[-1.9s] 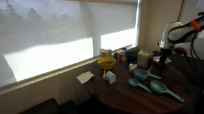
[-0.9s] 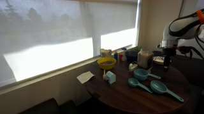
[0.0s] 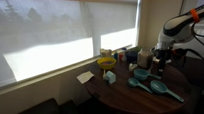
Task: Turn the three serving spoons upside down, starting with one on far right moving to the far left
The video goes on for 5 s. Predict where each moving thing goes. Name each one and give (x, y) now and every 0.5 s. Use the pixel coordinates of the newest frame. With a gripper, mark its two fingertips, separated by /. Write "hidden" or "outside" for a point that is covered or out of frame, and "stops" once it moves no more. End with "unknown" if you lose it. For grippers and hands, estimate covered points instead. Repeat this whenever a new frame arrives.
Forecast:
deep light blue serving spoon: (144, 75) (144, 75) (146, 74) (149, 73) (152, 72) (152, 71) (152, 70) (154, 71) (156, 73) (157, 76) (157, 76)
gripper: (159, 77)/(160, 76) (158, 79)/(159, 79) (159, 79)/(159, 79) (165, 77)/(165, 78) (167, 76)/(167, 77) (165, 75)/(166, 76) (165, 72)/(165, 72) (165, 71)/(166, 73) (163, 67)/(166, 75) (165, 66)/(169, 75) (172, 68)/(177, 75)

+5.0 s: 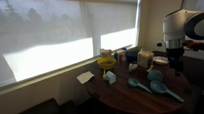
gripper: (172, 68)/(177, 75) (172, 69)/(178, 76) (173, 76)/(181, 80) (176, 85)/(186, 85) (178, 90)/(188, 90) (174, 92)/(183, 93) (171, 92)/(176, 93) (172, 92)/(173, 92) (171, 91)/(172, 91) (166, 88)/(170, 88) (166, 86)/(171, 87)

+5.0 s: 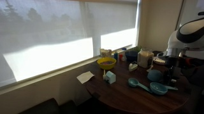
gripper: (166, 86)/(171, 87) (174, 89)/(183, 90) (174, 89)/(183, 90) (168, 86)/(177, 87) (164, 85)/(173, 86) (162, 84)/(170, 85) (164, 85)/(171, 85) (170, 88)/(177, 88) (173, 92)/(181, 93) (173, 97)/(179, 99) (173, 99)/(175, 100)

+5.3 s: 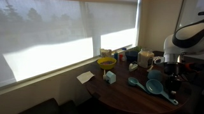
wide light blue serving spoon: (159, 90) (159, 88) (165, 86) (167, 85) (167, 84) (167, 83) (166, 80) stops
gripper: (172, 99)/(173, 99) (173, 96)/(173, 96) (180, 92)/(180, 93) (181, 89)/(182, 90) (180, 86)/(181, 87) (179, 85)/(180, 86) (178, 81)/(178, 82) (177, 80)/(178, 81) (175, 77)/(179, 83) (173, 75)/(182, 87) (173, 77)/(183, 90)

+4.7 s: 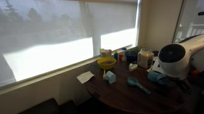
wide light blue serving spoon: (168, 80) (167, 81) (166, 85) (166, 88) stops
gripper: (172, 74)/(182, 88) (173, 78)/(184, 92) (173, 80)/(184, 93) (166, 75)/(175, 87) (164, 73)/(173, 84) (155, 74)/(162, 84) (149, 79)/(153, 85) (149, 83)/(151, 87) (145, 85)/(147, 88) (143, 87)/(144, 89) (142, 88)/(143, 89)

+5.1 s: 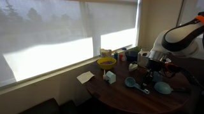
small light blue serving spoon: (135, 85) (135, 84) (137, 82) (139, 81) (139, 81) (139, 81) (140, 82) (140, 83) stops
gripper: (142, 88)/(143, 89) (143, 88)/(143, 88) (147, 83)/(147, 84) (147, 81)/(148, 82) (147, 80)/(147, 81) (147, 81)/(147, 82) (146, 81)/(147, 82) (143, 76)/(147, 84) (141, 65)/(144, 76) (145, 54)/(146, 61) (155, 51)/(154, 55)

